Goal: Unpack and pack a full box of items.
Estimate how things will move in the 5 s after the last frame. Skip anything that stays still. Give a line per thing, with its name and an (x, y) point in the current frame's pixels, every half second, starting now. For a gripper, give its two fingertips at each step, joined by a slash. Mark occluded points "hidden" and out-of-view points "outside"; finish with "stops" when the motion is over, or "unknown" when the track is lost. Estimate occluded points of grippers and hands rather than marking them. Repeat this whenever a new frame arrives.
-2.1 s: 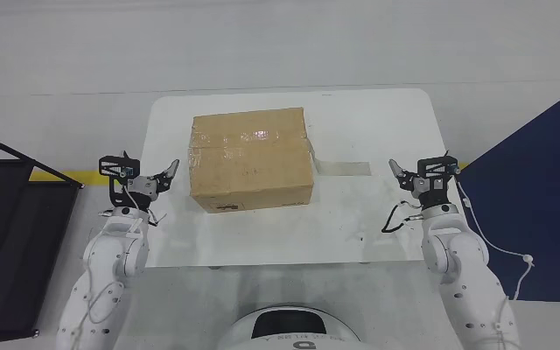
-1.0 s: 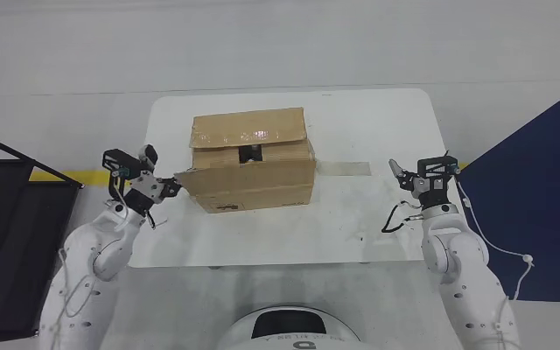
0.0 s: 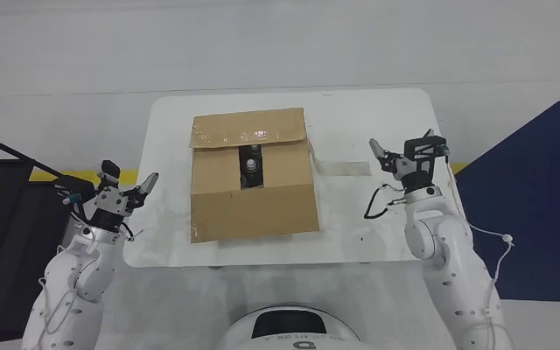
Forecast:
cardboard box: (252, 168) (252, 168) (253, 168) (254, 164) (254, 156) stops
robot's left gripper: (107, 162)/(158, 175) (107, 162)/(158, 175) (107, 162)/(158, 175) (107, 162)/(158, 175) (107, 162)/(158, 175) (107, 162)/(158, 175) (123, 143)/(180, 164) (192, 131)/(243, 162) (218, 129)/(261, 160) (231, 114)/(282, 146) (291, 122)/(330, 161)
robot's right gripper: (368, 140)/(424, 131) (312, 147)/(359, 115) (293, 145)/(335, 109) (278, 108)/(326, 74) (262, 93)/(306, 66) (248, 82)/(295, 59) (280, 106)/(330, 87) (320, 144)/(364, 129) (306, 157)/(345, 135) (302, 177)/(335, 146) (381, 183)/(417, 175)

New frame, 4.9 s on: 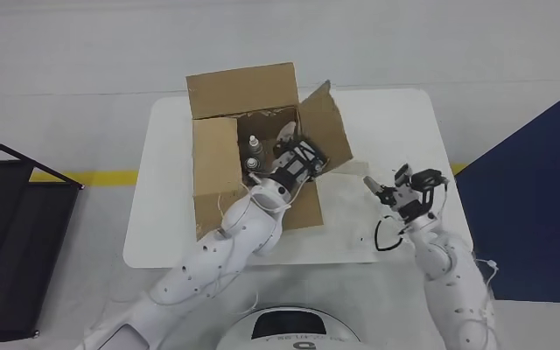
robot's left gripper: (286, 121)/(327, 159) (283, 110)/(333, 143) (119, 134)/(189, 132) (90, 163)/(146, 149) (132, 158)/(185, 154) (145, 160)/(198, 158) (138, 168)/(191, 163) (52, 224)/(97, 196) (74, 206)/(122, 183) (93, 191)/(144, 173) (93, 191)/(144, 173)
robot's right gripper: (364, 177)/(400, 165) (401, 175)/(443, 169) (362, 122)/(416, 102) (298, 131)/(342, 86) (259, 157)/(270, 103) (241, 173)/(241, 121) (211, 159)/(215, 100) (175, 181)/(164, 138) (185, 154)/(183, 114) (237, 148)/(242, 114) (251, 151)/(258, 128)

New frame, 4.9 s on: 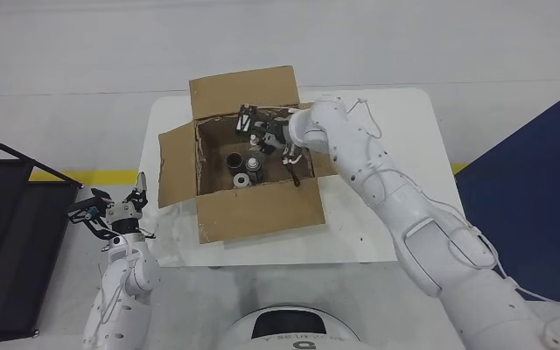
small white bottle: (255, 147) (255, 147) (255, 146) (246, 136) hidden (383, 139) (405, 163) (400, 164) (395, 165) stops
robot's right gripper: (250, 150)/(257, 127) (251, 148)/(260, 126) (250, 151)/(257, 135) (239, 135)/(242, 127) (286, 112)/(294, 103) (381, 134)/(392, 132) (400, 158)/(408, 159) (401, 159)/(410, 160) (384, 159)/(424, 161) (354, 142)/(412, 123) (257, 152)/(286, 103)

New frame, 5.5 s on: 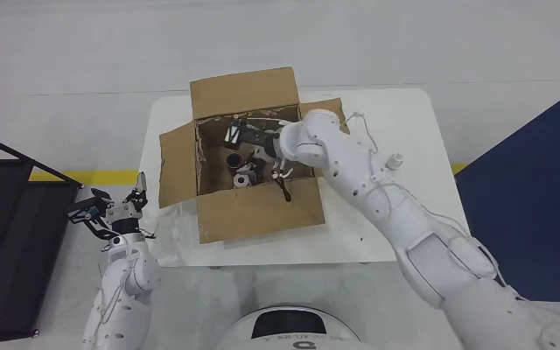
dark spray can: (255, 170) (251, 164) (247, 157) (248, 129) (339, 118) (389, 167) (396, 184) (391, 193) hidden hidden hidden
robot's right gripper: (238, 174)/(251, 129) (247, 178)/(256, 147) (246, 161)/(249, 150) (241, 128)/(247, 115) (335, 118)/(350, 111) (397, 167)/(412, 166) (389, 193)/(401, 193) (385, 192)/(405, 193) (383, 178)/(437, 183) (321, 150)/(378, 121) (265, 134)/(311, 94)

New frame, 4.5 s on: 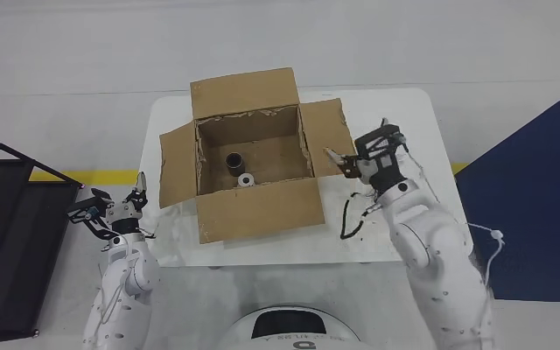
silver metal cylinder: (246, 182) (246, 182) (246, 182) (246, 182) (246, 182) (246, 182) (245, 171) (240, 153) (261, 141) (332, 153) (403, 166)
black hollow tube: (235, 164) (235, 164) (235, 164) (235, 164) (235, 164) (235, 164) (233, 161) (230, 155) stops
robot's right gripper: (321, 150)/(378, 121) (265, 134)/(311, 94) (238, 161)/(266, 114) (234, 182)/(258, 143) (235, 192)/(257, 155) (240, 194)/(260, 159) (242, 183)/(253, 166) (235, 157)/(241, 148) (232, 130)/(240, 121) (312, 129)/(326, 123) (406, 162)/(420, 163)

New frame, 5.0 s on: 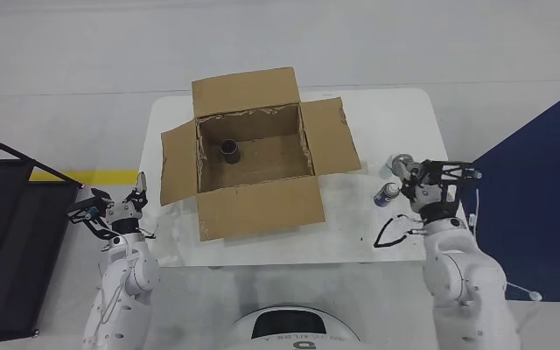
silver metal cylinder: (403, 166) (422, 180) (423, 185) (422, 186) (422, 186) hidden hidden (422, 186) stops
robot's right gripper: (406, 162)/(420, 163) (432, 175)/(443, 177) (416, 179)/(427, 181) (415, 172)/(459, 172) (386, 156)/(417, 124) (281, 132)/(312, 84) (252, 134)/(278, 84) (243, 146)/(275, 123) (239, 141)/(267, 129) (229, 145)/(249, 138) (227, 147)/(247, 140)

